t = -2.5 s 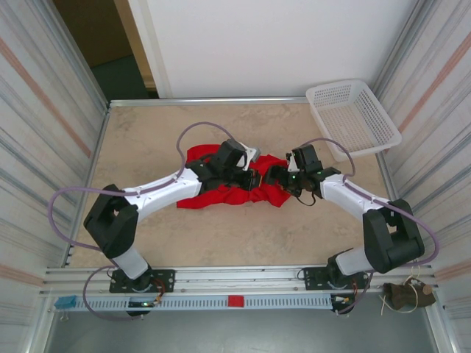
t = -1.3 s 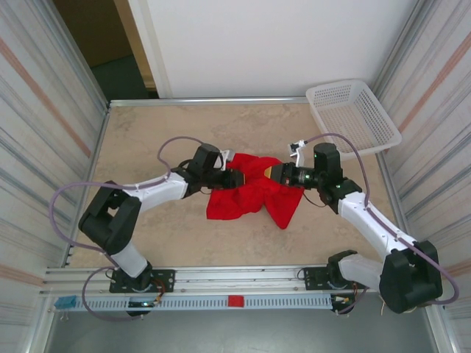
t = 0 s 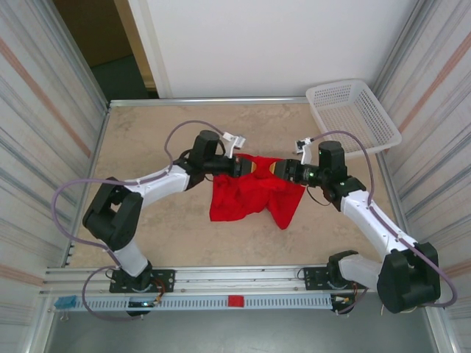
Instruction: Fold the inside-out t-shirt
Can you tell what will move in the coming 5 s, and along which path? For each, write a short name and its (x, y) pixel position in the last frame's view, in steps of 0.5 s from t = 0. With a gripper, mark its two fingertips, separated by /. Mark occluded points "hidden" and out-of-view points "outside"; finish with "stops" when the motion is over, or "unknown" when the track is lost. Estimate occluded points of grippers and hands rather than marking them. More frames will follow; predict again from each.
red t-shirt: (254, 188) (244, 183) (242, 183) (241, 183) (241, 184) (241, 185) (241, 185) (242, 184) (243, 182) stops
robot's left gripper: (255, 167)/(255, 167) (248, 150)/(249, 150) (251, 153)/(251, 153) (246, 153)/(246, 153) (228, 152)/(236, 151) (236, 174)/(252, 179) (236, 174)/(252, 178) (247, 175)/(259, 178) (254, 163)/(255, 163) (253, 160)/(253, 160) (251, 156)/(251, 156)
robot's right gripper: (271, 167)/(275, 169) (278, 173)/(287, 175) (257, 164)/(270, 165) (266, 159)/(266, 159) (265, 156)/(265, 156) (265, 156)/(265, 156) (265, 155)/(265, 155) (266, 155)/(266, 155) (270, 160)/(271, 160) (280, 153)/(292, 156) (263, 166)/(263, 166)

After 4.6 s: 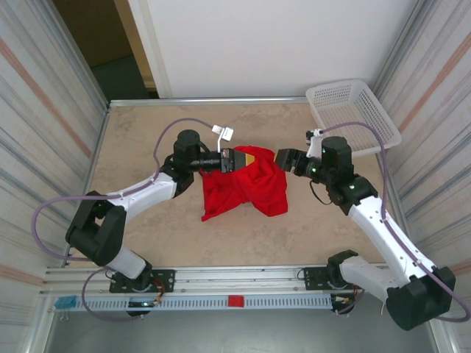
robot's left gripper: (253, 160)/(254, 160) (248, 153)/(248, 153) (237, 151)/(239, 150) (243, 155)/(250, 159) (254, 166)/(254, 167) (246, 144)/(246, 144) (247, 143)/(247, 143) (245, 142)/(245, 142) (226, 139)/(232, 137) (235, 156)/(245, 160) (238, 148)/(249, 154)
robot's right gripper: (276, 154)/(289, 157) (264, 164)/(264, 164) (265, 153)/(265, 153) (263, 155)/(263, 155) (265, 155)/(265, 155) (272, 156)/(280, 160) (269, 153)/(281, 151) (267, 150)/(267, 150) (262, 148)/(262, 148) stops

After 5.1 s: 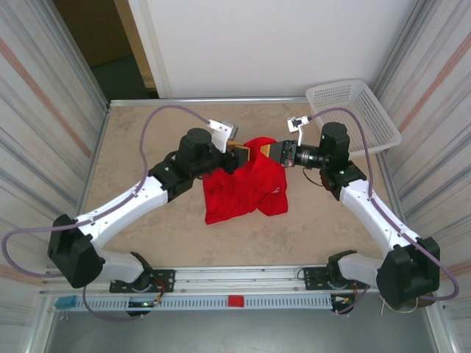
robot's left gripper: (242, 147)/(249, 151) (244, 133)/(244, 133) (244, 122)/(244, 122) (243, 122)/(243, 122) (228, 127)/(230, 125) (233, 149)/(241, 146) (246, 155)/(254, 153) (245, 147)/(245, 147) (247, 148)/(247, 148) (249, 153)/(249, 153) (247, 164)/(247, 164)
robot's right gripper: (262, 148)/(262, 148) (268, 141)/(273, 142) (275, 145)/(281, 144) (260, 152)/(260, 152) (265, 143)/(265, 143) (262, 143)/(262, 143) (263, 142)/(263, 142) (278, 154)/(281, 155) (284, 146)/(298, 149) (257, 149)/(264, 153) (263, 142)/(263, 142)

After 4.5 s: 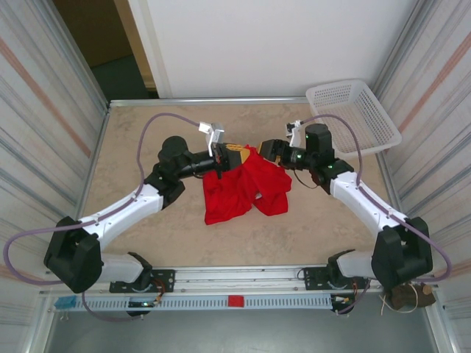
red t-shirt: (246, 182) (247, 180) (247, 181) (247, 182) (247, 182) (246, 179) (245, 176) (244, 173) (244, 172) (248, 176) (255, 182)
robot's left gripper: (249, 153)/(249, 153) (247, 164)/(247, 164) (231, 163)/(238, 170) (239, 146)/(248, 148) (248, 154)/(256, 152) (254, 154)/(260, 152) (260, 129)/(261, 129) (245, 113)/(245, 113) (248, 120)/(248, 120) (239, 120)/(247, 119) (213, 197)/(226, 200)
robot's right gripper: (258, 149)/(266, 153) (262, 143)/(262, 143) (272, 144)/(272, 144) (271, 145)/(271, 145) (271, 145)/(271, 145) (272, 144)/(272, 144) (273, 140)/(278, 144) (282, 143)/(292, 147) (261, 141)/(276, 135) (273, 135)/(273, 135) (302, 151)/(302, 151)

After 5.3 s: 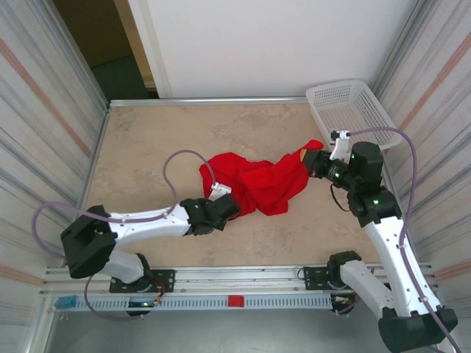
red t-shirt: (255, 182) (255, 182) (261, 143) (270, 111) (257, 137) (239, 168) (241, 168) (239, 161) (236, 149) (239, 124) (243, 85)
robot's left gripper: (210, 207)/(221, 212) (208, 208)/(209, 208) (174, 98)/(174, 98) (151, 34)/(151, 34) (161, 56)/(161, 56) (198, 117)/(210, 115) (257, 123)/(266, 129) (250, 97)/(250, 97) (245, 85)/(245, 85) (188, 54)/(188, 54) (144, 35)/(144, 35)
robot's right gripper: (303, 151)/(303, 151) (305, 150)/(305, 150) (355, 87)/(355, 87) (418, 30)/(418, 30) (341, 59)/(341, 59) (272, 101)/(272, 101) (260, 101)/(260, 101) (299, 124)/(312, 131) (268, 169)/(283, 172) (286, 105)/(286, 105) (326, 68)/(326, 68)

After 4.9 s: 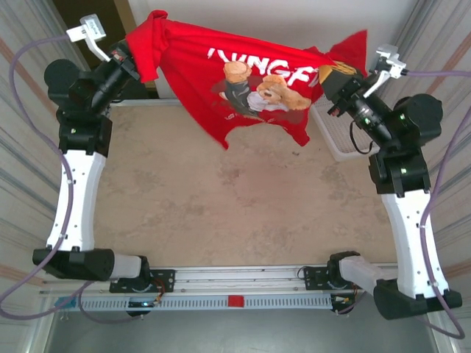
red t-shirt: (247, 77) (227, 116) (204, 108) (227, 133) (250, 173) (249, 173) (249, 173) (246, 177) (234, 194) (230, 195) (230, 195)
robot's left gripper: (147, 34)/(147, 34) (148, 37)/(148, 37) (157, 0)/(158, 0) (270, 162)/(272, 164) (240, 146)/(258, 153) (220, 122)/(236, 121) (238, 135)/(252, 135) (236, 134)/(236, 134) (170, 194)/(185, 188) (161, 187)/(178, 179) (164, 181)/(182, 174)
robot's right gripper: (326, 63)/(326, 63) (300, 78)/(300, 78) (255, 86)/(255, 86) (310, 115)/(323, 126) (302, 151)/(318, 159) (293, 189)/(310, 197) (292, 187)/(309, 195) (293, 183)/(309, 191) (279, 199)/(296, 203) (264, 211)/(281, 211) (262, 207)/(271, 208)

